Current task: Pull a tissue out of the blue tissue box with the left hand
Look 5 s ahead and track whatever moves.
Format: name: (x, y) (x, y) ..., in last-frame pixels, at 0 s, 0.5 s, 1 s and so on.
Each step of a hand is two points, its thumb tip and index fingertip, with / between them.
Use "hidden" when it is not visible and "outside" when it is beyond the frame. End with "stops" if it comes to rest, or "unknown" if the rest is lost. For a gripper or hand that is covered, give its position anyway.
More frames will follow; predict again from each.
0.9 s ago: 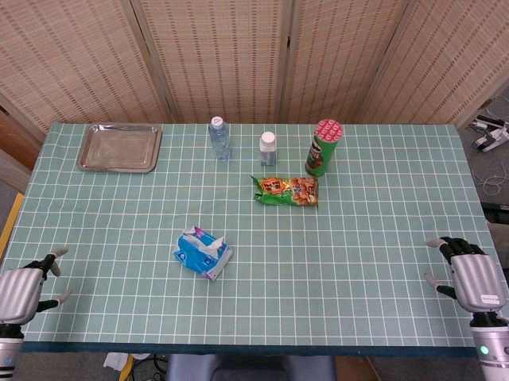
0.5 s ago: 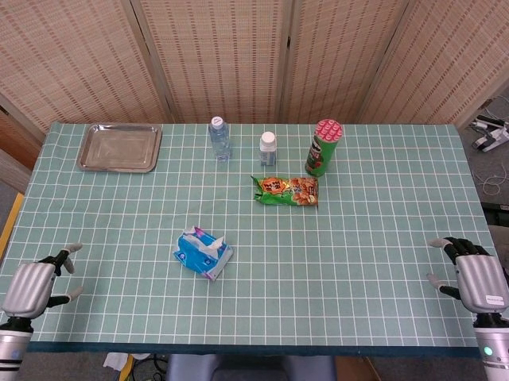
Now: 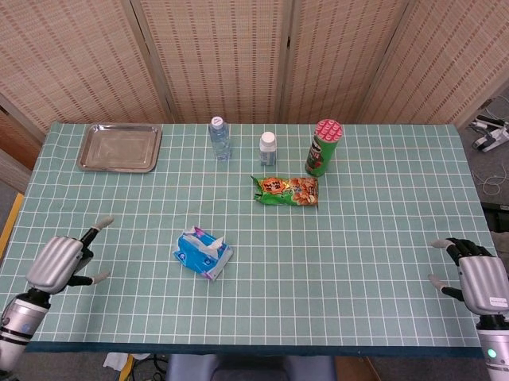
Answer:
blue tissue pack: (203, 253) (203, 253) (203, 253) (203, 253) (203, 253) (203, 253) (203, 253) (203, 253) (203, 254) (204, 264) (195, 251)
white tissue: (204, 246) (204, 246) (204, 246) (204, 246) (204, 246) (204, 246) (204, 246) (205, 247) (205, 250) (199, 250) (191, 242)
left robot hand: (110, 273)/(113, 219) (145, 269)/(161, 217) (172, 268)/(192, 221) (184, 271)/(204, 233) (192, 271)/(206, 241) (194, 268)/(202, 245) (197, 263)/(203, 247) (197, 255)/(201, 248) (199, 253)/(201, 248) (191, 242)/(193, 236) (183, 240)/(186, 233)

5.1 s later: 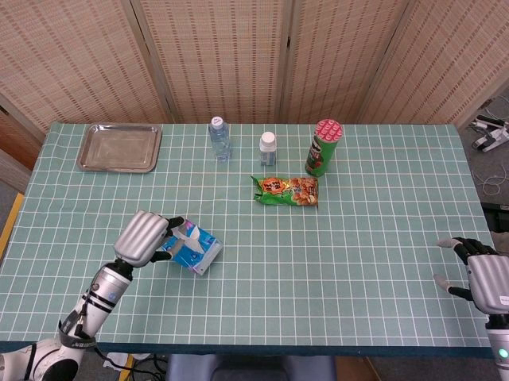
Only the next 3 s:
blue tissue pack: (192, 247) (200, 267) (196, 256) stops
white tissue: (189, 240) (193, 258) (188, 240) (182, 230) (182, 216) (186, 220) (188, 216)
left robot hand: (182, 240)/(185, 233) (186, 254)/(192, 246) (174, 233)/(176, 227) (169, 217)/(170, 210) (169, 203)/(172, 181) (160, 223)/(166, 178) (146, 240)/(153, 194)

